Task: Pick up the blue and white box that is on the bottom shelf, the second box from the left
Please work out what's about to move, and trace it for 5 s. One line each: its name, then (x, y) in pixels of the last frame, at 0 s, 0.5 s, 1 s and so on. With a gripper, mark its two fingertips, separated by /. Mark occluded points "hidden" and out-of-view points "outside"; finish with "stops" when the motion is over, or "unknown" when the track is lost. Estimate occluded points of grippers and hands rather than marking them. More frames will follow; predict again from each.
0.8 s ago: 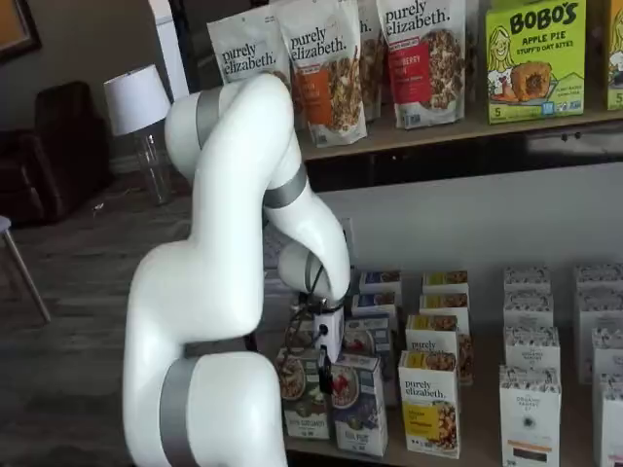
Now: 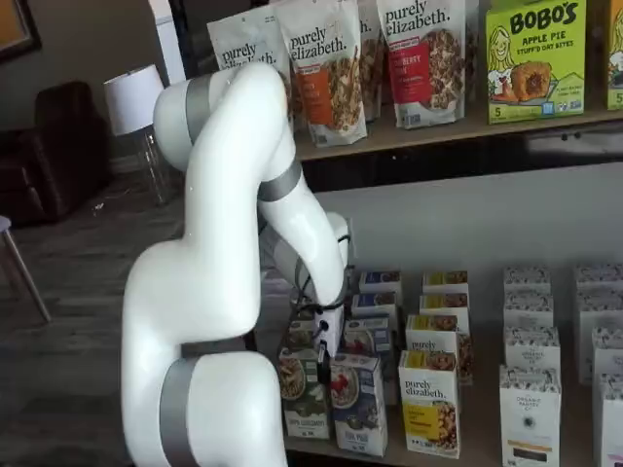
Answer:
gripper: (325, 379)/(333, 346) (332, 379)/(340, 346) (336, 382)/(343, 349) (334, 378)/(342, 345) (338, 373)/(345, 341) (341, 373)/(348, 341) (344, 377)/(350, 345) (346, 384)/(352, 354) (346, 389)/(352, 360) (344, 392)/(351, 362) (344, 390)/(349, 367)

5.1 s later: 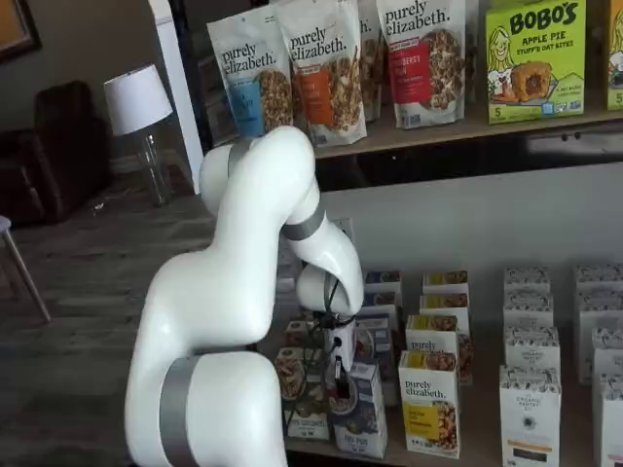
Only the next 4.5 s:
blue and white box: (357, 410) (357, 410) (358, 411) (355, 413) (351, 415) (343, 414) (330, 412) (314, 398) (310, 385) (307, 377)
gripper: (344, 390)/(349, 367) (345, 389)/(349, 371) (347, 388)/(350, 372) (343, 389)/(347, 373) (340, 392)/(343, 375) (330, 393)/(334, 375) (316, 389)/(321, 370) (300, 372)/(306, 353) (294, 355)/(301, 336) (291, 344)/(298, 325)

